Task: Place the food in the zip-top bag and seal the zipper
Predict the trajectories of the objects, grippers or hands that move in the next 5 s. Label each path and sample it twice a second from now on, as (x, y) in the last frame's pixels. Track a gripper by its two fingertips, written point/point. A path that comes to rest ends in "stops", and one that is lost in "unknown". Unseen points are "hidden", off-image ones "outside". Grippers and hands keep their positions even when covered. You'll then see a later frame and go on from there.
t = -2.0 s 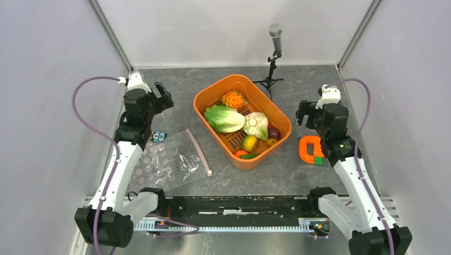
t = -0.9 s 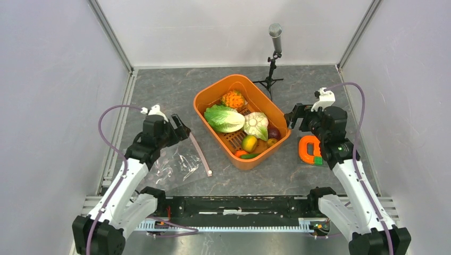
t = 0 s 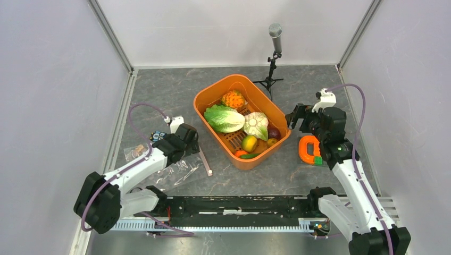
clear zip-top bag: (169, 162) (169, 162) (169, 162) (169, 162) (169, 162) (169, 161) (167, 161) (167, 156) (166, 144) (166, 146) (164, 148)
robot's left gripper: (178, 151)/(194, 147) (176, 153)/(192, 150) (184, 151)/(187, 150) (185, 149)/(195, 147) (193, 150)/(205, 148) (193, 151)/(202, 149) (194, 152)/(194, 152) (194, 145)/(194, 145) (192, 137)/(192, 137) (192, 141)/(192, 141) (189, 143)/(189, 143)
robot's right gripper: (287, 116)/(306, 116) (286, 116)/(305, 117) (286, 117)/(305, 118) (285, 116)/(304, 118) (285, 119)/(304, 120) (285, 120)/(304, 121) (284, 121)/(302, 122) (270, 122)/(284, 115) (231, 137)/(238, 128) (201, 141)/(208, 133) (189, 141)/(195, 136)

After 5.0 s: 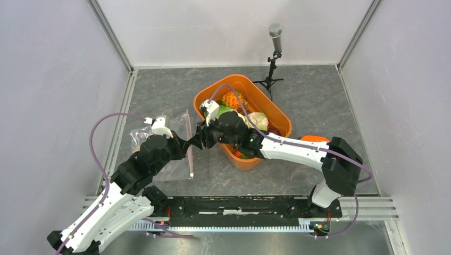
clear zip-top bag: (163, 148) (164, 148) (168, 148) (172, 147) (174, 146) (175, 145) (174, 143) (171, 144) (171, 144) stops
robot's left gripper: (189, 143)/(189, 143) (189, 142)/(189, 142) (183, 141)/(183, 141) (184, 144)/(188, 143) (182, 144)/(189, 143) (181, 144)/(191, 143) (182, 144)/(182, 144) (170, 137)/(170, 137) (166, 141)/(166, 141) (172, 140)/(172, 140) (172, 140)/(172, 140)
robot's right gripper: (189, 141)/(195, 136) (191, 139)/(194, 137) (192, 137)/(192, 137) (197, 138)/(197, 138) (196, 137)/(196, 137) (197, 136)/(197, 136) (200, 135)/(200, 135) (204, 134)/(204, 134) (203, 130)/(203, 130) (198, 134)/(201, 130) (220, 115)/(230, 106)

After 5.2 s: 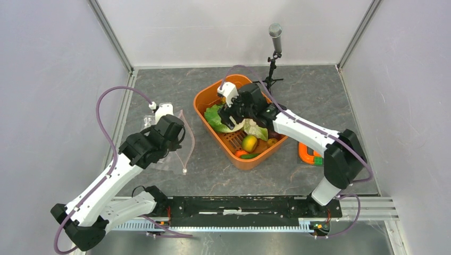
clear zip-top bag: (169, 142) (168, 143) (168, 143) (168, 144) (168, 144) (168, 144) (171, 144) (175, 144) (182, 145) (181, 151) (181, 155)
green lettuce head: (224, 119) (224, 119) (227, 120) (230, 120) (232, 117) (232, 111) (224, 115) (216, 122) (212, 116) (212, 121) (211, 124)
robot's left gripper: (172, 140)/(172, 140) (173, 141)/(173, 141) (173, 142)/(173, 142) (173, 143)/(173, 143) (173, 143)/(173, 143) (175, 142)/(175, 142) (185, 139)/(185, 139) (190, 138)/(190, 138) (197, 136)/(197, 136) (197, 134)/(197, 134) (200, 132)/(200, 132)
robot's right gripper: (222, 121)/(231, 108) (222, 124)/(224, 105) (218, 128)/(215, 112) (222, 119)/(222, 119) (233, 110)/(233, 110) (239, 104)/(239, 104) (228, 119)/(228, 119) (225, 118)/(225, 118) (219, 113)/(219, 113) (215, 118)/(215, 118) (220, 126)/(220, 126)

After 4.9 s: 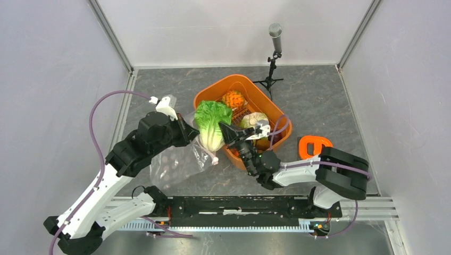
clear zip-top bag: (181, 155) (181, 156) (181, 158) (181, 159) (180, 156) (179, 152) (165, 144) (158, 139) (161, 139) (164, 139) (168, 138)
green lettuce head: (212, 125) (208, 123) (205, 121) (201, 119) (203, 125) (204, 128) (201, 137) (203, 140) (208, 137) (207, 139) (205, 143)
robot's left gripper: (199, 132)/(199, 132) (199, 133)/(199, 133) (198, 134)/(198, 134) (196, 135)/(196, 135) (194, 135)/(194, 135) (190, 132)/(190, 132) (179, 131)/(179, 131) (171, 133)/(171, 133) (177, 135)/(177, 135) (180, 134)/(180, 134) (183, 136)/(183, 136)
robot's right gripper: (221, 121)/(221, 121) (222, 123)/(222, 123) (218, 114)/(218, 114) (208, 115)/(208, 115) (210, 122)/(210, 122) (212, 124)/(212, 124) (207, 129)/(207, 129) (212, 125)/(212, 125) (213, 130)/(213, 130) (209, 134)/(209, 134) (207, 133)/(207, 133)

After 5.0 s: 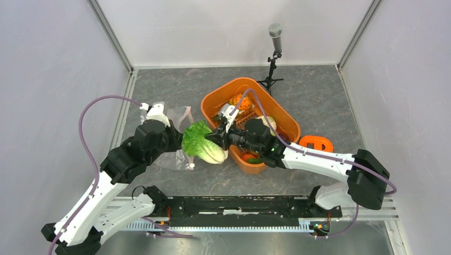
clear zip-top bag: (168, 138) (173, 141) (174, 144) (175, 147) (175, 148) (174, 143) (173, 132) (174, 134) (175, 138) (174, 136) (174, 133)
robot's left gripper: (183, 136)/(183, 136) (191, 137)/(191, 137) (194, 138)/(194, 138) (197, 139)/(197, 139) (197, 139)/(197, 139) (191, 136)/(191, 136) (185, 135)/(185, 135) stops
robot's right gripper: (206, 134)/(206, 134) (203, 138)/(203, 138) (200, 141)/(200, 141) (210, 136)/(210, 136) (208, 145)/(208, 145) (209, 136)/(209, 136) (215, 127)/(215, 127) (217, 126)/(217, 126) (211, 139)/(211, 139) (219, 130)/(219, 130) (209, 138)/(209, 138)

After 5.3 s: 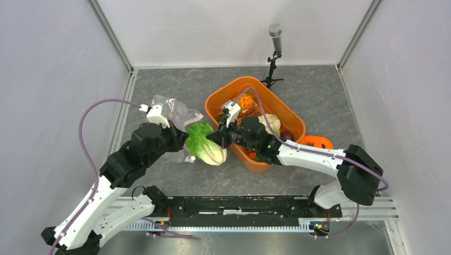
clear zip-top bag: (173, 131) (173, 136) (174, 140) (174, 140) (175, 141) (173, 140) (172, 139) (171, 140) (169, 142) stops
green lettuce head: (206, 144) (208, 145) (210, 145) (211, 145) (212, 145) (210, 139) (207, 133) (207, 137) (207, 142) (212, 139) (216, 136)
robot's left gripper: (188, 134)/(188, 134) (195, 137)/(195, 137) (197, 138)/(197, 138) (197, 139)/(197, 139) (197, 140)/(197, 140) (192, 137)/(192, 137) (188, 137)/(188, 137) (188, 139)/(188, 139) stops
robot's right gripper: (209, 134)/(209, 134) (208, 132)/(208, 132) (205, 137)/(205, 137) (207, 136)/(207, 136) (209, 136)/(209, 136) (210, 131)/(210, 131) (211, 125)/(211, 125) (212, 127)/(212, 127) (210, 133)/(210, 133) (215, 135)/(215, 135) (221, 128)/(221, 128)

